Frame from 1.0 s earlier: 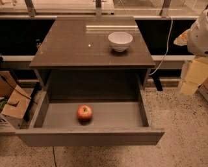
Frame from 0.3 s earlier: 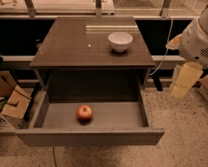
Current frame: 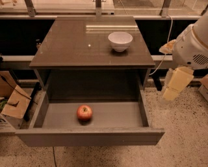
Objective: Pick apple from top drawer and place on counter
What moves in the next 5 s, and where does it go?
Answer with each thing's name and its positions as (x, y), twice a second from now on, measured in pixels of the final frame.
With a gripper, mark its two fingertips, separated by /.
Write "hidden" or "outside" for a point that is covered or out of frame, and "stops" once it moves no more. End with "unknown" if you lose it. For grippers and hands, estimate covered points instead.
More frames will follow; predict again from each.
red apple: (84, 113) (84, 113) (84, 113) (84, 113) (84, 113) (84, 113) (84, 113) (84, 113) (84, 113) (85, 111) (96, 98)
robot gripper: (164, 102)/(160, 50) (150, 104)/(150, 57) (142, 103)/(145, 60) (129, 106)/(136, 66) (111, 109)/(123, 73) (98, 114)/(110, 83) (88, 119)/(101, 91) (82, 121)/(93, 97) (75, 122)/(85, 103) (79, 115)/(85, 103) (91, 102)/(95, 89)

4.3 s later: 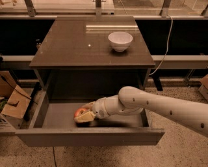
red apple: (82, 115) (93, 102) (103, 89) (111, 76) (114, 61) (114, 52) (108, 54) (101, 57) (98, 58) (92, 53) (85, 47)
robot gripper: (75, 120)/(81, 107) (87, 107)/(92, 94) (98, 94)/(102, 80) (107, 80)/(110, 66) (109, 65)/(112, 51) (108, 54)/(112, 42) (100, 54)/(104, 45) (93, 57)/(97, 50) (89, 57)/(93, 51) (83, 52)/(87, 46) (77, 46)/(81, 41)

